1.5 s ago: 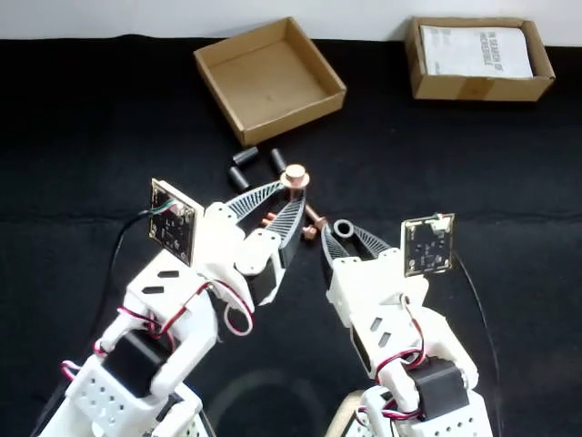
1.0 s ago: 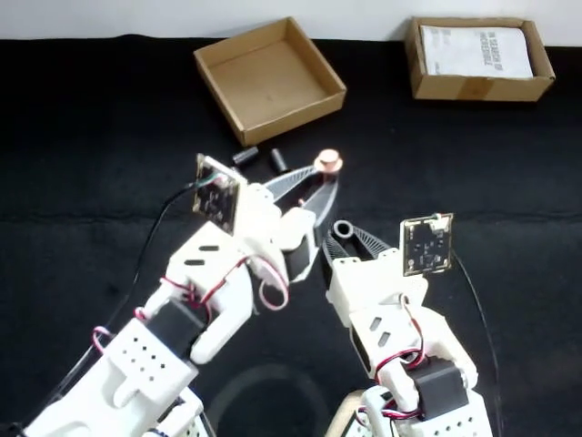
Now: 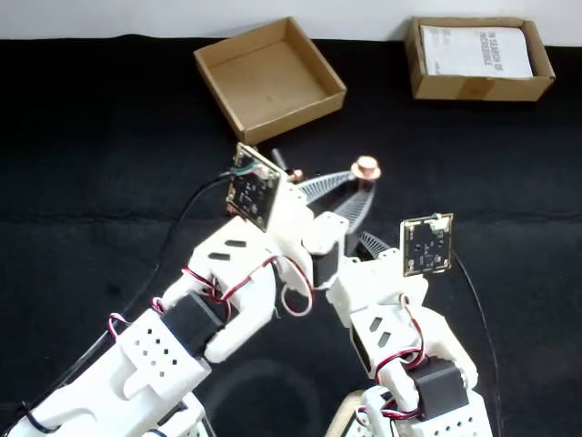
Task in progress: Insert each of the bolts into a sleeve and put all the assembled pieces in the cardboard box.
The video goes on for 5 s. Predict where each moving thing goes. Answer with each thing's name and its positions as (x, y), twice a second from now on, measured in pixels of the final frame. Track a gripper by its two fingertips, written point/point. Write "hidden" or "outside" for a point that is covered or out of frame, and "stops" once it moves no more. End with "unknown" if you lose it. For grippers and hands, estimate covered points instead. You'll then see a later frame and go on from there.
copper bolt: (364, 178) (358, 183) (353, 188) (350, 195) (352, 224) (348, 237) (358, 211) (371, 177) (352, 101) hidden hidden
black sleeve: hidden hidden hidden hidden (346, 235) (346, 236) (356, 211) (370, 178) hidden hidden hidden
left gripper: (355, 175)/(373, 184) (349, 180)/(367, 189) (343, 185)/(360, 194) (341, 192)/(358, 201) (342, 205)/(375, 226) (322, 208)/(370, 241) (264, 220)/(294, 240) (196, 235)/(202, 236) (135, 246)/(141, 247) (101, 280)/(107, 279) (93, 298)/(98, 296)
right gripper: (326, 226)/(352, 227) (325, 226)/(352, 227) (325, 226)/(351, 227) (328, 227)/(354, 228) (331, 228)/(357, 229) (329, 229)/(355, 229) (339, 199)/(366, 201) (352, 162)/(381, 165) (333, 92)/(360, 93) (299, 64)/(324, 60) (296, 67)/(318, 58)

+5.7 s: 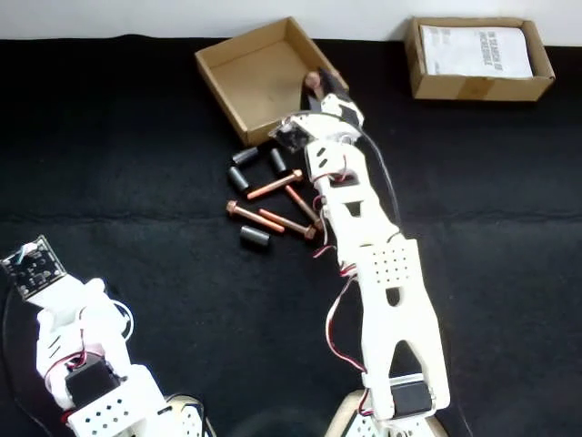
copper bolt: (313, 85) (312, 90) (312, 95) stops
left gripper: (91, 297)/(96, 295) (91, 297)/(96, 295) (91, 297)/(96, 295) (91, 297)/(96, 295) (91, 297)/(96, 295) (93, 298)/(99, 296) (100, 299)/(105, 297) stops
right gripper: (305, 79)/(322, 70) (309, 63)/(332, 53) (314, 47)/(342, 35) (368, 9)/(417, 6) outside (455, 155)/(517, 146) (416, 246)/(469, 236) (352, 290)/(393, 275) (290, 263)/(322, 241) (255, 247)/(280, 222) (248, 247)/(268, 223)

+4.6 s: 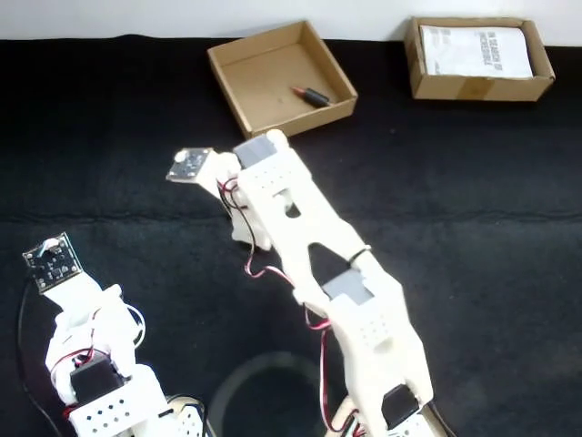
black sleeve: hidden hidden hidden hidden hidden hidden (338, 194) (406, 251) (419, 281) (420, 295) (421, 302)
left gripper: (104, 300)/(109, 298) (102, 300)/(107, 298) (101, 300)/(106, 298) (101, 300)/(106, 298) (101, 300)/(106, 298) (106, 296)/(111, 294) (117, 283)/(123, 281) (153, 247)/(161, 247) (199, 223)/(213, 224) (226, 204)/(246, 202) (226, 207)/(246, 199)
right gripper: (252, 246)/(276, 220) (247, 248)/(266, 223) (249, 247)/(259, 228) (247, 236)/(258, 218) (244, 226)/(256, 209) (280, 209)/(295, 193) (336, 208)/(354, 192) (403, 266)/(424, 250) (415, 295)/(437, 280) (417, 308)/(438, 294) (417, 314)/(439, 301)

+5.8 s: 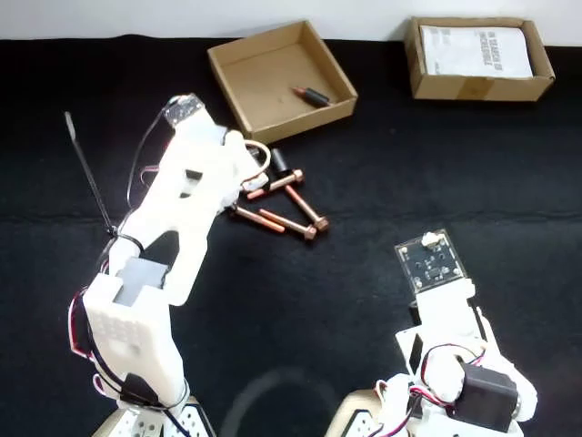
black sleeve: (422, 314) (422, 314) (423, 311) (422, 310) (421, 310) (425, 307) (440, 294) (451, 261) (410, 225) (356, 210) (323, 212)
copper bolt: (255, 216) (255, 215) (238, 229) (232, 234) (231, 235) (230, 236) (226, 238) (212, 228) (204, 203) (221, 196) (246, 185)
left gripper: (226, 213)/(246, 193) (229, 214)/(249, 200) (226, 221)/(245, 211) (218, 222)/(236, 213) (213, 229)/(235, 219) (212, 235)/(232, 226) (209, 230)/(224, 223) (200, 218)/(215, 213) (195, 191)/(211, 188) (214, 178)/(232, 178) (241, 162)/(259, 165)
right gripper: (417, 325)/(439, 311) (417, 325)/(439, 311) (418, 323)/(440, 309) (417, 322)/(439, 309) (416, 322)/(438, 309) (420, 319)/(442, 306) (433, 304)/(457, 296) (440, 272)/(467, 269) (396, 231)/(422, 232) (341, 212)/(366, 213) (307, 216)/(333, 214)

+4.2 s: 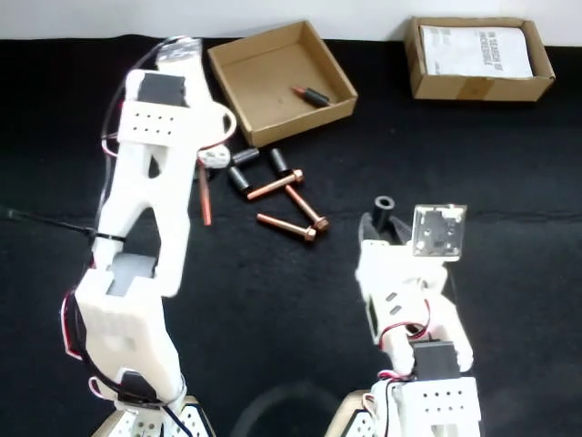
black sleeve: (382, 212) (338, 208) (323, 212) (323, 212) (323, 212) (323, 212) (324, 211) (332, 204) (335, 163) (342, 111) (350, 56)
copper bolt: (204, 190) (233, 200) (269, 176) (311, 160) (331, 158) (334, 174) (328, 196) (333, 197) (337, 156) (343, 104) (351, 51)
left gripper: (195, 178)/(211, 176) (227, 178)/(246, 179) (262, 158)/(281, 162) (302, 148)/(322, 154) (323, 143)/(344, 152) (325, 162)/(354, 177) (315, 188)/(359, 213) (282, 210)/(325, 234) (215, 211)/(228, 215) (180, 222)/(187, 222) (154, 235)/(160, 235)
right gripper: (366, 214)/(392, 217) (324, 211)/(348, 211) (307, 216)/(333, 214) (307, 216)/(333, 214) (307, 216)/(333, 214) (308, 216)/(333, 214) (308, 216)/(334, 214) (316, 205)/(341, 204) (317, 164)/(343, 167) (325, 114)/(351, 116) (335, 61)/(359, 61)

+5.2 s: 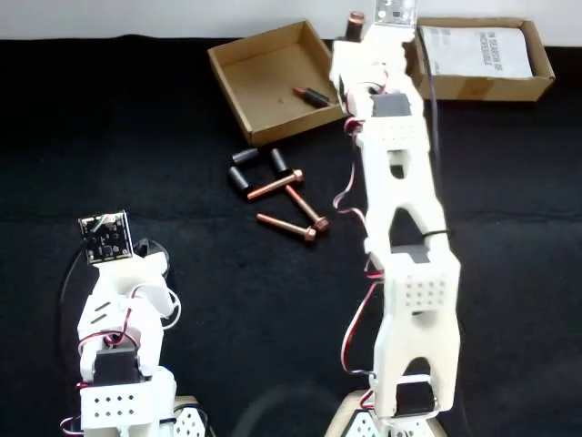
copper bolt: (314, 97) (314, 97) hidden hidden (301, 96) (297, 98) (297, 98) (297, 98) (297, 98) hidden hidden
black sleeve: (316, 97) (316, 97) hidden hidden (303, 99) (299, 101) (299, 101) (299, 101) (299, 101) hidden hidden
black sleeve: (353, 34) (334, 35) (302, 78) (283, 104) hidden (286, 105) stops
copper bolt: (354, 29) (334, 31) (294, 57) (259, 78) (242, 86) stops
black sleeve: (239, 178) (239, 178) (239, 178) (239, 178) (239, 178) hidden hidden hidden hidden hidden (293, 70)
left gripper: (143, 240)/(149, 240) (142, 241)/(148, 241) (142, 241)/(148, 241) (142, 241)/(148, 241) (142, 241)/(148, 241) (142, 241)/(148, 241) (142, 244)/(148, 244) (142, 244)/(148, 244) (142, 244)/(148, 244) (143, 249)/(149, 249) (144, 253)/(150, 253)
right gripper: (338, 40)/(363, 39) (321, 37)/(345, 39) (303, 70)/(331, 68) (270, 111)/(302, 104) (235, 157)/(266, 146) (231, 188)/(256, 171) (232, 189)/(254, 173) (232, 187)/(251, 173) (231, 181)/(247, 169) (257, 128)/(276, 116) (286, 81)/(307, 68)

